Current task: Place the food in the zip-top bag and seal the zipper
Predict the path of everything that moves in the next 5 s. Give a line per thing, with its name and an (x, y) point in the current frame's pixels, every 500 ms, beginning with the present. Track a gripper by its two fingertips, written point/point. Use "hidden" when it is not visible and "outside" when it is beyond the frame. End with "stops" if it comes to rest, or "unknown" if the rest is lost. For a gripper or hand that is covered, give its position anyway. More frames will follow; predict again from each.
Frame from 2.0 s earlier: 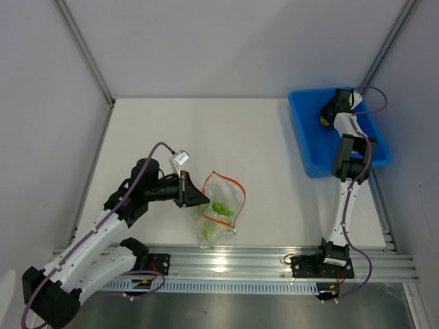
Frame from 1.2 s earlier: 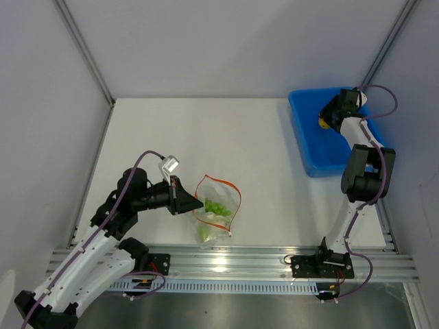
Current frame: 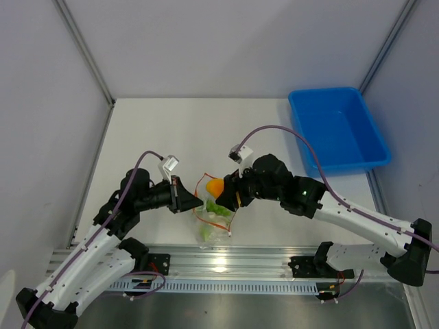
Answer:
clear zip-top bag with orange zipper: (215, 209) (215, 209) (214, 208) (214, 208) (213, 208) (213, 208) (213, 208) (212, 207) (208, 205) (203, 203) (204, 205)
yellow-orange mango: (224, 191) (217, 194) (213, 192) (214, 196) (218, 204) (217, 206) (216, 206) (215, 206) (212, 204) (204, 204) (200, 214)
green grapes: (217, 208) (217, 208) (216, 208) (215, 208) (213, 209) (211, 209) (209, 210) (207, 210) (203, 211) (197, 212) (202, 210)
robot's left gripper: (202, 201)/(202, 201) (203, 201)/(203, 201) (202, 201)/(202, 201) (202, 201)/(202, 201) (202, 201)/(202, 201) (201, 199)/(201, 199) (201, 199)/(201, 199) (201, 199)/(201, 199) (199, 197)/(199, 197) (188, 193)/(189, 193) (185, 178)/(197, 194)
robot's right gripper: (217, 200)/(228, 190) (212, 202)/(225, 194) (206, 198)/(219, 191) (205, 198)/(221, 190) (211, 195)/(227, 185) (229, 214)/(240, 204) (225, 228)/(235, 219) (222, 223)/(229, 217) (225, 216)/(225, 216) (221, 202)/(221, 202) (227, 202)/(227, 202)

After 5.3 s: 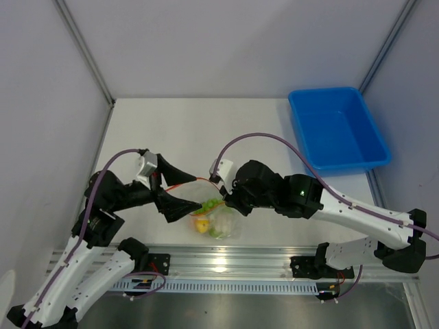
clear zip-top bag with orange zipper: (207, 208) (209, 208) (208, 209) (212, 212) (214, 214) (214, 213) (214, 212) (214, 212) stops
robot's left gripper: (197, 178)/(202, 202) (210, 180)/(209, 209) (226, 184)/(224, 210) (225, 190)/(227, 209) (225, 195)/(225, 199) (225, 199)/(225, 199) (226, 198)/(226, 198) (226, 198)/(226, 198) (224, 189)/(227, 205) (231, 190)/(231, 201) (234, 189)/(234, 202)
robot's right gripper: (227, 201)/(228, 201) (225, 199)/(225, 199) (224, 201)/(224, 201) (230, 198)/(230, 198) (233, 198)/(233, 198) (238, 197)/(245, 188) (240, 204)/(243, 200) (241, 199)/(242, 198) (239, 200)/(239, 200) (237, 204)/(237, 204) (237, 205)/(237, 205)

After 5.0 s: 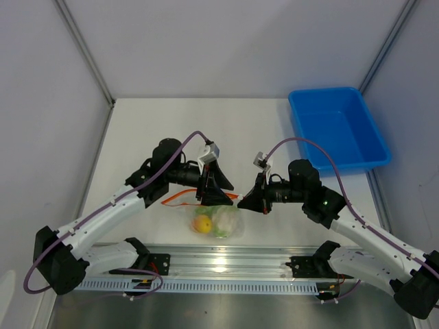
yellow-orange mango: (202, 224) (202, 225) (202, 225) (202, 225) (202, 225) (202, 225) (203, 225) (203, 225) (201, 224) (210, 225) (211, 225)
robot's left gripper: (234, 189)/(234, 202) (237, 189)/(237, 204) (239, 192)/(239, 202) (239, 196)/(239, 200) (239, 199)/(239, 199) (239, 197)/(239, 197) (237, 195)/(237, 195) (235, 193)/(235, 193) (234, 193)/(234, 193) (234, 190)/(234, 190) (233, 189)/(233, 189)
robot's right gripper: (237, 205)/(237, 205) (236, 206)/(236, 206) (234, 207)/(234, 207) (234, 207)/(234, 207) (234, 207)/(234, 206) (235, 202)/(235, 202) (236, 201)/(236, 201) (232, 205)/(234, 200) (227, 201)/(227, 201) (236, 192)/(236, 192) (234, 196)/(236, 193)

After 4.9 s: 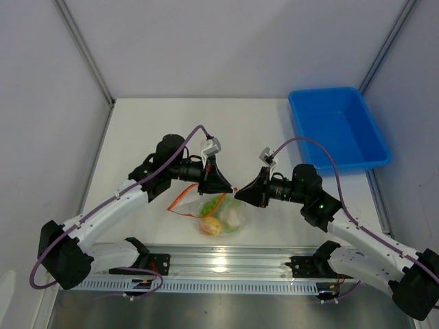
yellow-orange mango: (211, 225) (211, 225) (207, 225) (208, 224) (210, 222) (215, 222) stops
green grapes: (212, 206) (212, 206) (214, 208) (214, 207) (217, 205) stops
white cauliflower with green leaves: (232, 217) (232, 217) (230, 219) (230, 218) (232, 216) (237, 214) stops
robot's right gripper: (235, 195)/(235, 194) (230, 199)/(232, 195) (226, 200)/(226, 199) (227, 196)/(227, 196) (229, 190)/(229, 190) (235, 190)/(236, 188) (232, 195)/(234, 190) (231, 195)/(231, 192) (232, 190)/(232, 190) (242, 184)/(242, 184) (234, 190)/(238, 182)

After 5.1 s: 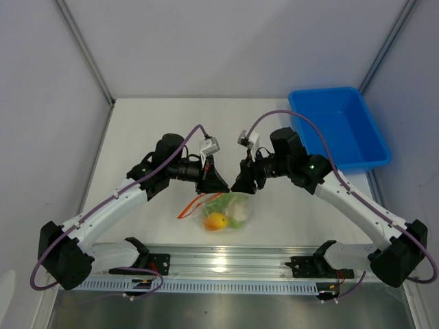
clear zip-top bag with orange zipper: (220, 209) (220, 209) (218, 209) (218, 207) (219, 205) (220, 204) (222, 206) (225, 208) (225, 213) (224, 212) (217, 193)
robot's left gripper: (230, 189)/(230, 189) (229, 189)/(229, 189) (229, 189)/(229, 189) (227, 184)/(227, 184) (226, 184)/(226, 184) (216, 186)/(216, 186) (204, 193)/(204, 193) (195, 200)/(195, 200) (192, 202)/(192, 202) (177, 185)/(195, 197) (159, 182)/(179, 193)
robot's right gripper: (232, 189)/(236, 181) (232, 192)/(233, 189) (230, 191)/(230, 191) (229, 186)/(229, 186) (232, 182)/(232, 182) (237, 178)/(237, 178) (244, 178)/(244, 178) (249, 181)/(249, 181) (249, 187)/(249, 187) (235, 188)/(235, 188) (232, 164)/(232, 164)

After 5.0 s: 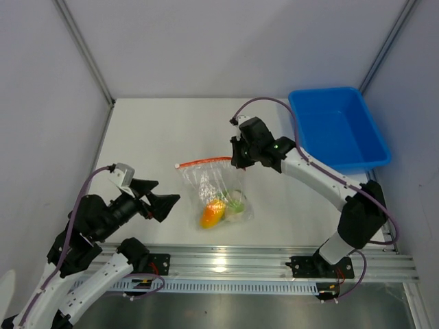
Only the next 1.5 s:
clear zip-top bag with orange zipper: (217, 191) (217, 160) (217, 155) (217, 156)
yellow-orange mango: (213, 213) (213, 175) (207, 159) (205, 157)
green grapes: (224, 206) (224, 176) (211, 171) (209, 171)
white cauliflower with green leaves: (235, 207) (234, 175) (228, 165) (226, 166)
robot's left gripper: (159, 182)/(179, 193) (162, 186)/(181, 198) (166, 190)/(183, 202) (169, 192)/(185, 204)
robot's right gripper: (233, 163)/(233, 163) (233, 134)/(233, 134) (237, 142)/(237, 142) (235, 144)/(243, 143)

